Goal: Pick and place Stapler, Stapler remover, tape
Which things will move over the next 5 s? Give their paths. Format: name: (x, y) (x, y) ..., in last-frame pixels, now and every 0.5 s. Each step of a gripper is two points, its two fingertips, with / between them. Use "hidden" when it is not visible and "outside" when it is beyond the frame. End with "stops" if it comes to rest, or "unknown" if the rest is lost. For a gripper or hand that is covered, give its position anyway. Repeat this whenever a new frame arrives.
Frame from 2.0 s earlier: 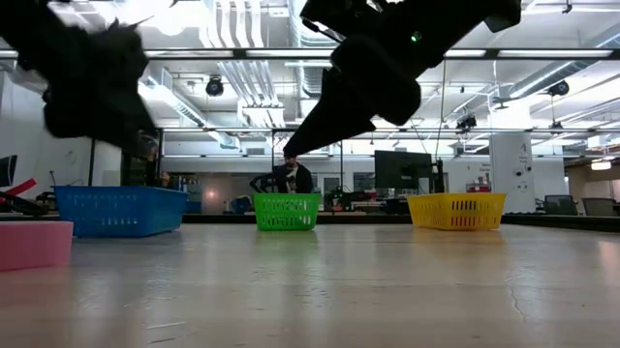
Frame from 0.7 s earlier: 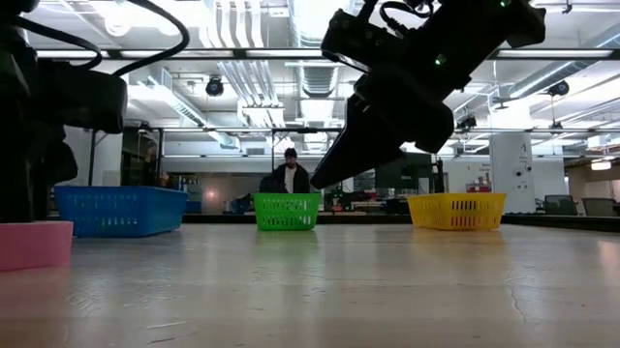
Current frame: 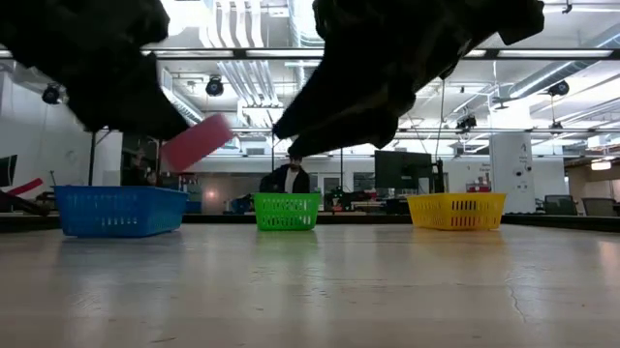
pink tape roll: (198, 142) (210, 121) (221, 100) (244, 98) (314, 124) (395, 146) (420, 170) (434, 188) (440, 209) (443, 218) (443, 218)
robot's left gripper: (197, 131)/(200, 129) (214, 74)/(218, 74) (213, 72)/(217, 71) (212, 72)/(218, 71) (210, 65)/(223, 62) (209, 68)/(222, 63) (209, 69)/(222, 64) (209, 69)/(222, 65) (209, 69)/(223, 65) (211, 65)/(225, 61) (289, 79)/(289, 78)
robot's right gripper: (283, 137)/(294, 154) (241, 96)/(262, 124) (222, 57)/(244, 90) (230, 78)/(237, 89) (308, 119)/(315, 121) (401, 145)/(407, 143) (422, 171)/(429, 174) (430, 185)/(438, 188) (448, 190)/(464, 190) (439, 155)/(451, 160) (414, 97)/(414, 97)

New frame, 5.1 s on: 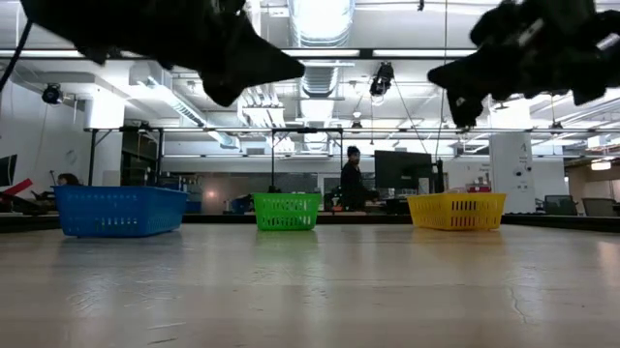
robot's left gripper: (296, 67)/(296, 67) (215, 91)/(215, 90) (176, 75)/(176, 75) (166, 69)/(166, 69) (156, 75)/(156, 75) stops
robot's right gripper: (422, 82)/(422, 82) (465, 72)/(465, 72) (490, 93)/(490, 93) (507, 99)/(507, 99) stops

